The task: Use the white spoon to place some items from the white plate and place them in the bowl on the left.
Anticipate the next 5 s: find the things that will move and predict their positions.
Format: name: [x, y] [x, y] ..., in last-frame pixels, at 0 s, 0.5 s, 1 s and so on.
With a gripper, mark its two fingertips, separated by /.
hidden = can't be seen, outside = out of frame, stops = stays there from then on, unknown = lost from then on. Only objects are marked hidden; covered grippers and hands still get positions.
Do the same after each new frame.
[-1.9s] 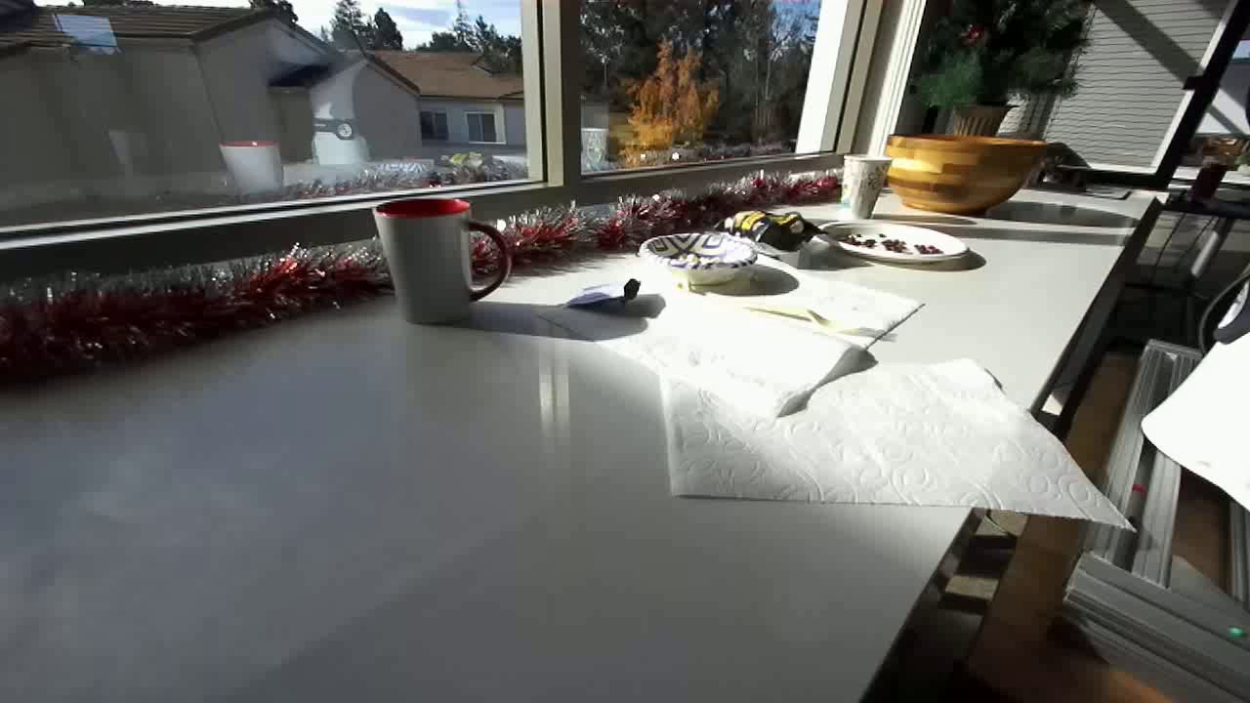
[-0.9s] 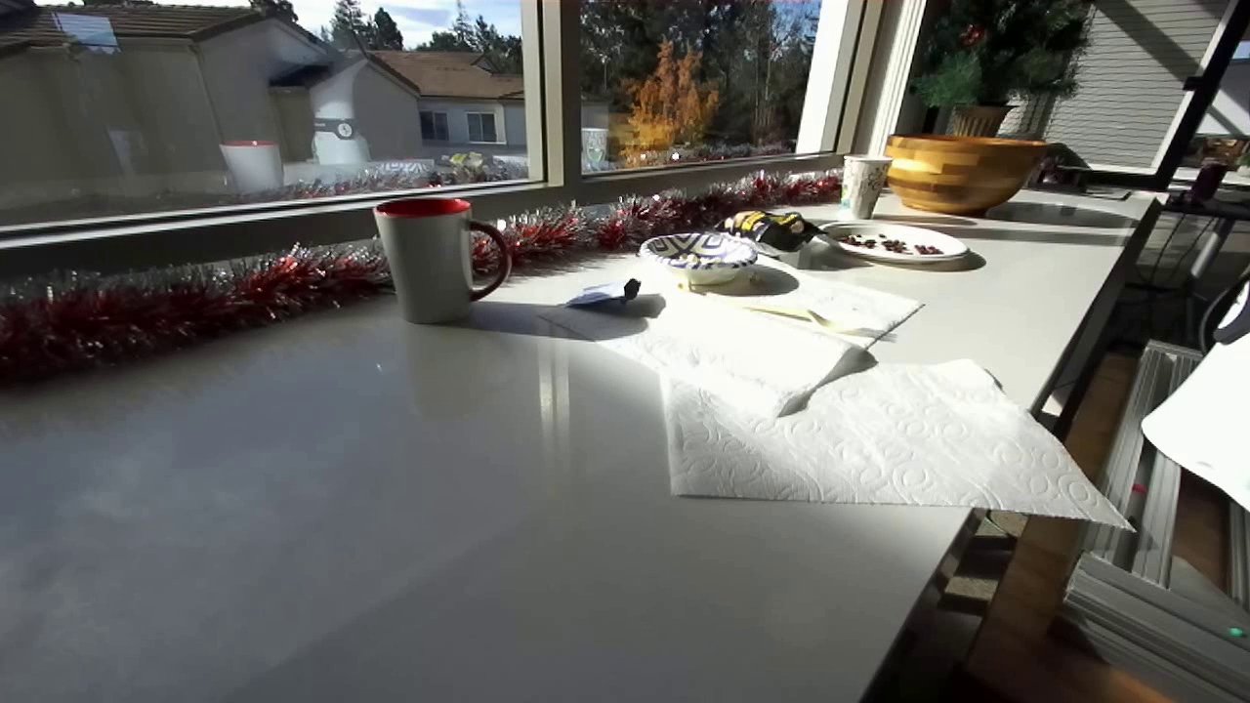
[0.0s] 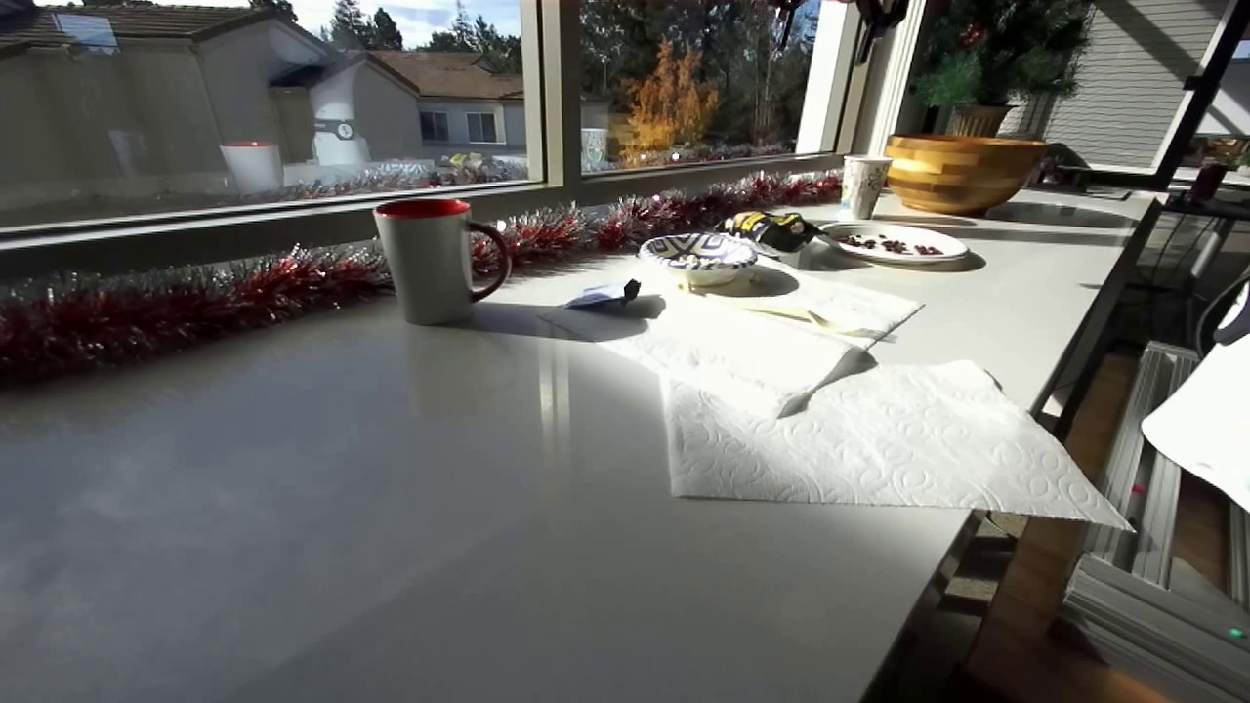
white plastic spoon: [820, 225] [820, 225] [820, 225] [820, 225] [820, 225] [820, 225] [820, 225] [820, 225] [822, 216] [825, 196] [865, 180]
gripper: [860, 64]/[788, 52] [891, 118]/[832, 103] [900, 137]/[848, 118] [887, 142]/[838, 124] [854, 172]/[813, 154] [837, 199]/[819, 191] [840, 213]/[823, 207] [840, 220]/[822, 215] [836, 225]/[825, 222] [836, 210]/[830, 209] [878, 168]/[871, 168]

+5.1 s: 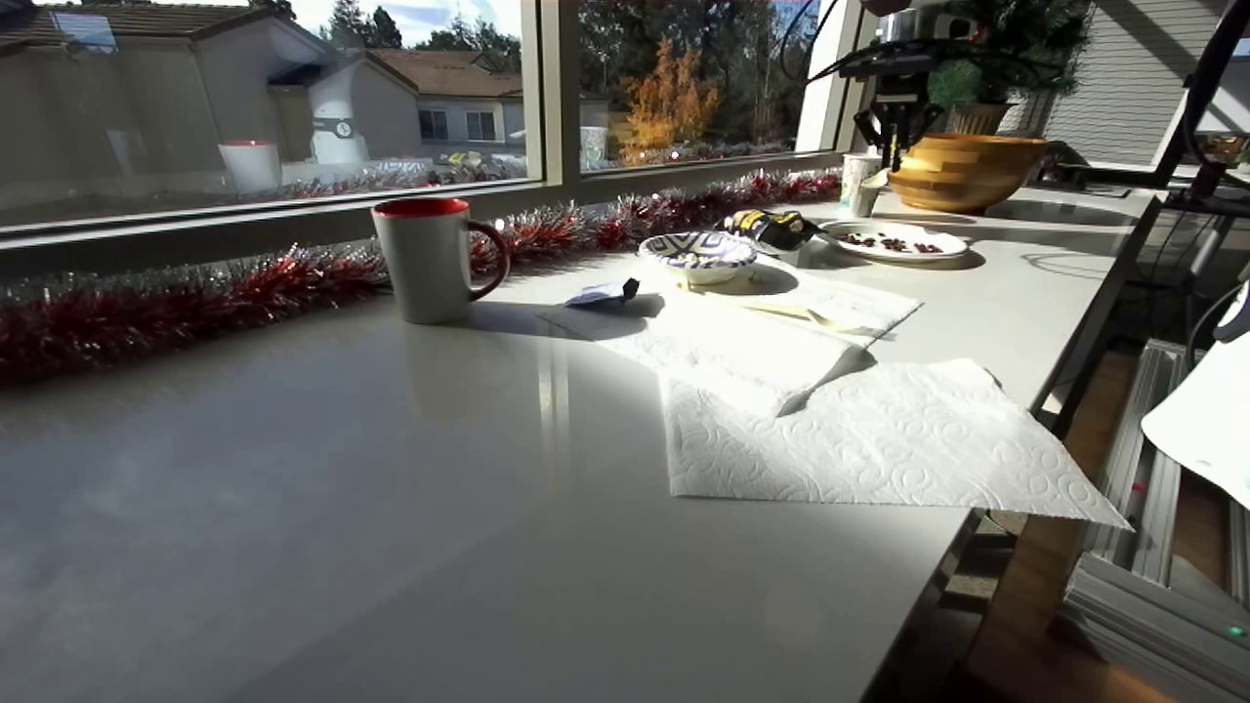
white plastic spoon: [881, 176] [903, 187] [898, 209] [890, 229] [877, 232] stops
gripper: [896, 170]/[888, 170] [912, 178]/[904, 179] [905, 199]/[897, 200] [895, 219]/[887, 220] [883, 220]/[875, 221] [882, 218]/[874, 219] [882, 215]/[874, 216] [878, 213]/[869, 214] [872, 215]/[863, 216] [878, 222]/[870, 222] [884, 220]/[875, 221]

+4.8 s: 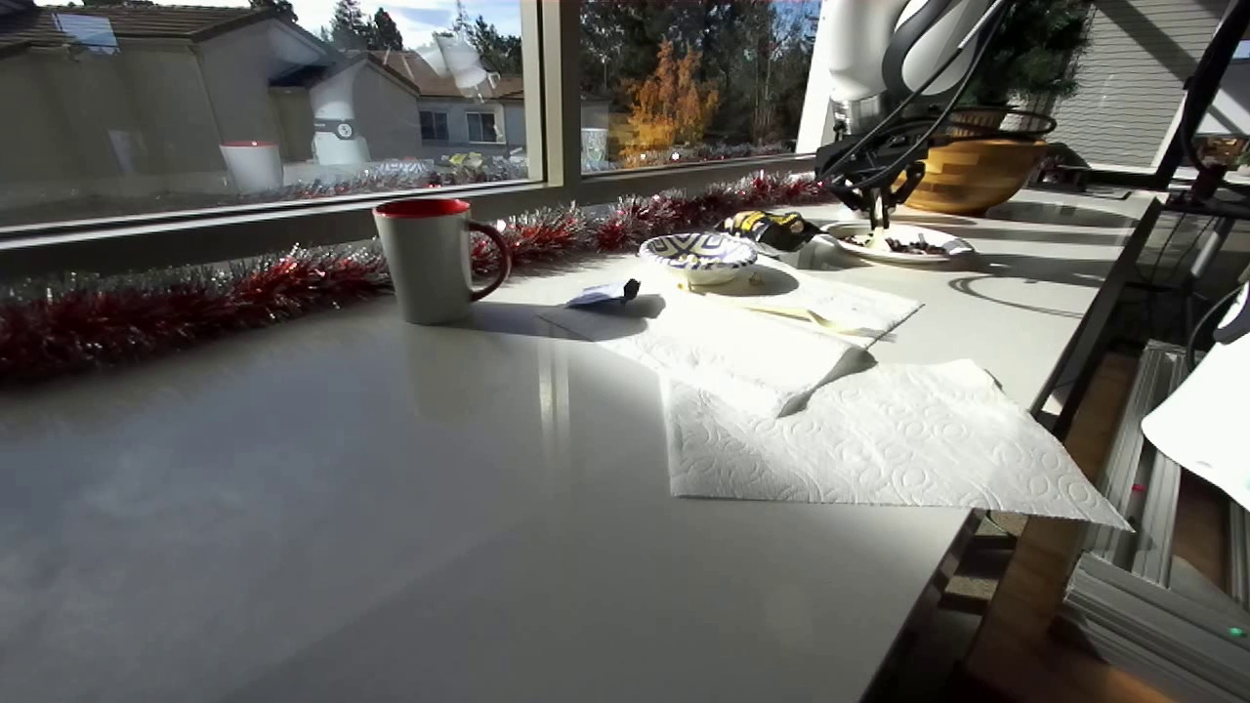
white plastic spoon: [879, 236] [874, 225] [877, 224] [880, 225] [877, 226] [878, 229] [872, 232] [866, 235] [861, 237] [863, 215] [854, 186]
small dark red food pieces: [869, 242] [871, 242] [871, 242] [871, 242] [869, 242] [869, 240] [866, 241] [863, 242] [860, 243] [864, 223] [854, 198]
gripper: [883, 223]/[875, 224] [876, 207]/[868, 208] [877, 200]/[869, 201] [878, 201]/[870, 203] [876, 206]/[868, 208] [877, 212]/[868, 213] [868, 215]/[860, 216] [865, 224]/[857, 225] [860, 238]/[852, 238] [862, 210]/[854, 209] [860, 174]/[851, 174]

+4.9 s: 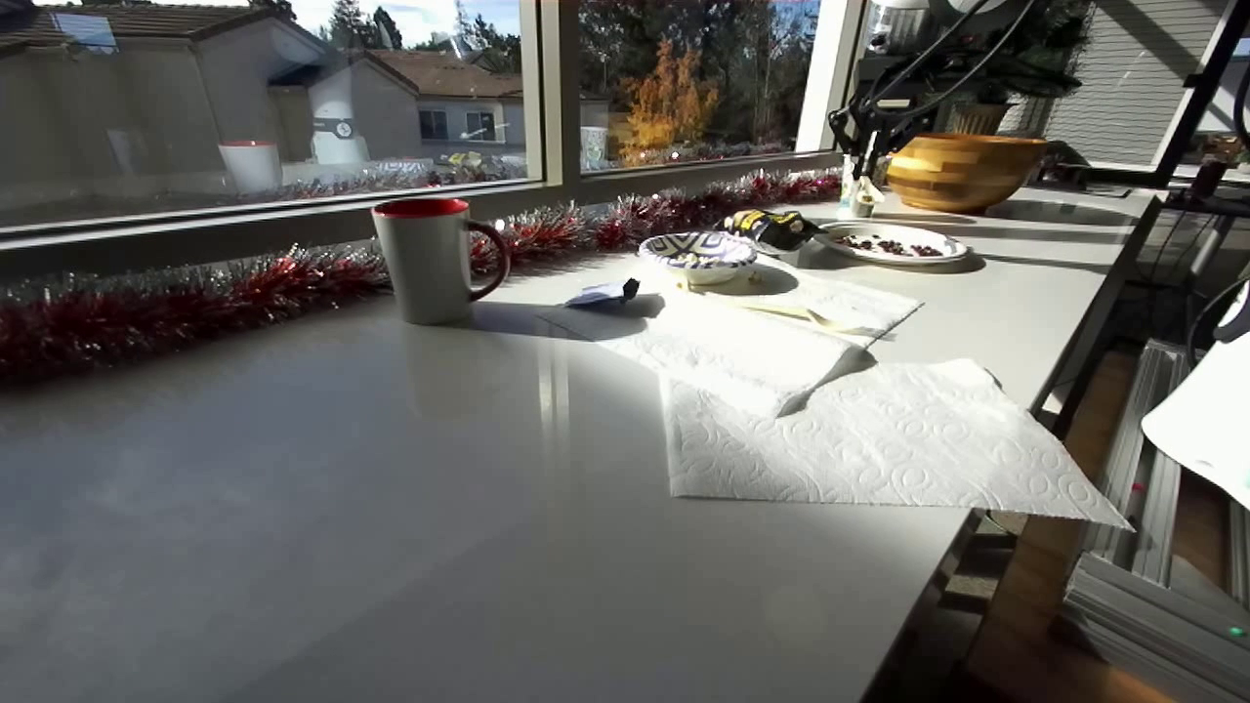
white plastic spoon: [861, 187] [803, 178] [740, 182] [727, 174] [705, 178] [703, 178] [754, 189] [807, 204] [849, 215] [854, 208] [838, 246]
small dark red food pieces: [861, 199] [802, 190] [736, 193] [722, 191] [697, 227] [694, 252] stops
gripper: [865, 177]/[857, 177] [800, 169]/[791, 169] [746, 167]/[737, 166] [736, 151]/[726, 150] [716, 148]/[707, 145] [713, 148]/[704, 146] [759, 141]/[750, 140] [807, 191]/[798, 191] [839, 202]/[829, 204] [844, 202]/[834, 204] [829, 236]/[820, 237]

